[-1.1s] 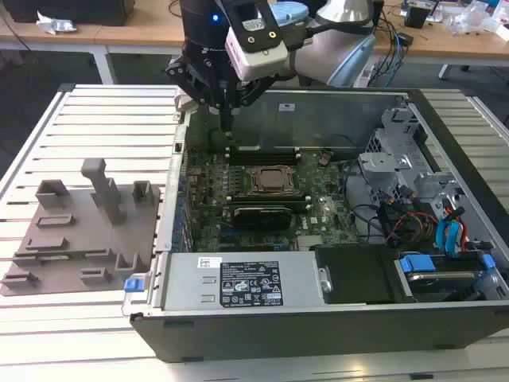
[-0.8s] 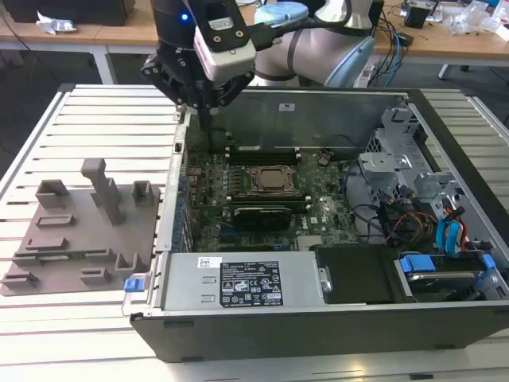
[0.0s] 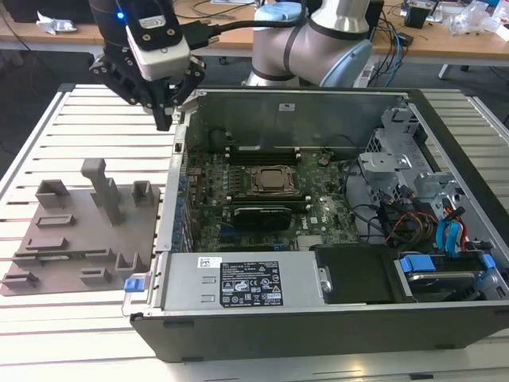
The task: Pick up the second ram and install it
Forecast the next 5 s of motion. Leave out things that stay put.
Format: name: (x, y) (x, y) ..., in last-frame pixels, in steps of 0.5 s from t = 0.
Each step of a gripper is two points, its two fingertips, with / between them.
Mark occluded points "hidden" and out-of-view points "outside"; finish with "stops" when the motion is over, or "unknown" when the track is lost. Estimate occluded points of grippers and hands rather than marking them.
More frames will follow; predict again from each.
black robot gripper: (161, 131)/(166, 131) (136, 135)/(142, 134) (112, 139)/(118, 138) (88, 143)/(94, 142) (64, 147)/(70, 146) outside outside outside outside outside outside

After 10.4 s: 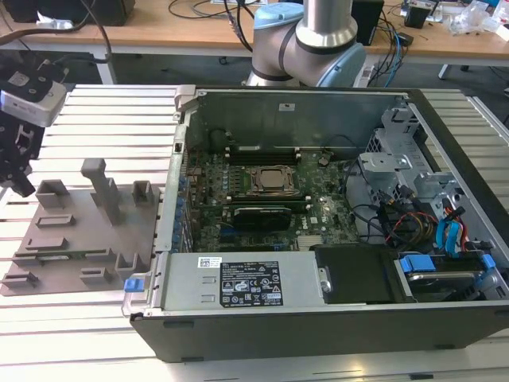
black robot gripper: (25, 196)/(30, 193) (25, 196)/(30, 192) (25, 196)/(29, 192) (25, 197)/(29, 192) (25, 197)/(28, 191) (25, 195)/(28, 190) (25, 193)/(29, 189) (23, 196)/(31, 186) (25, 202)/(33, 191) (29, 211)/(37, 200) (33, 219)/(41, 208)

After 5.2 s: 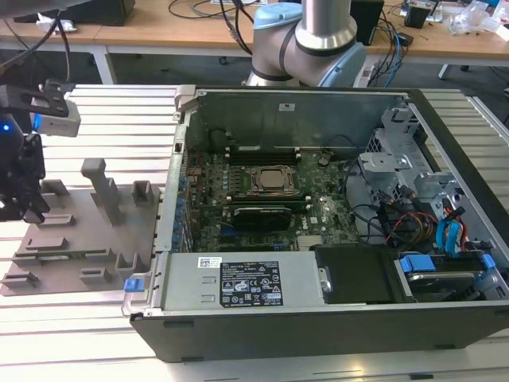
black robot gripper: (35, 223)/(43, 211) (40, 227)/(47, 216) (44, 233)/(51, 222) (49, 240)/(56, 229) (53, 247)/(59, 235) (57, 253)/(64, 242) (61, 256)/(66, 247) (64, 257)/(67, 251) (64, 255)/(66, 250) stops

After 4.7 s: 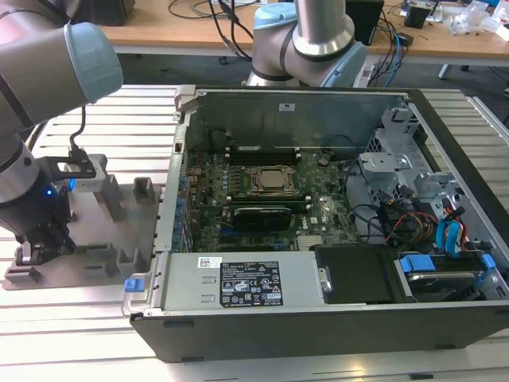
green RAM stick: (63, 251) (61, 251) (59, 250) (57, 249) (53, 245) (41, 229) (30, 212) (18, 196) (20, 187) (26, 180) (32, 172)
black robot gripper: (64, 252)/(66, 249) (62, 251)/(64, 248) (60, 251)/(62, 247) (58, 250)/(60, 247) (54, 246)/(56, 243) (41, 230)/(43, 227) (28, 215)/(30, 211) (15, 199)/(17, 196) (17, 190)/(19, 187) (23, 183)/(26, 180) (30, 176)/(32, 173)

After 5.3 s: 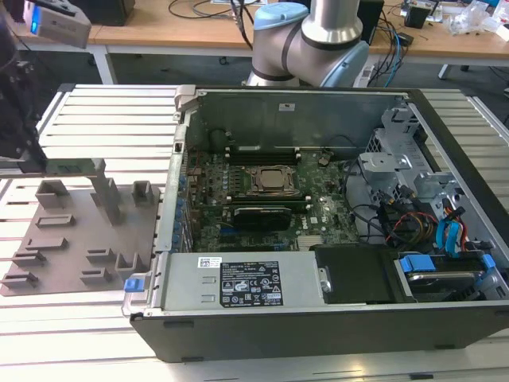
green RAM stick: (35, 168) (63, 168) (90, 168) (118, 168) (148, 167) (182, 167) (214, 166) (241, 166) (265, 166) (288, 166) (313, 166)
black robot gripper: (33, 172)/(36, 169) (63, 172)/(65, 168) (92, 171)/(94, 168) (121, 171)/(122, 168) (151, 171)/(152, 168) (186, 171)/(187, 167) (219, 171)/(220, 167) (249, 170)/(249, 167) (273, 170)/(273, 167) (296, 170)/(295, 167) (321, 170)/(321, 167)

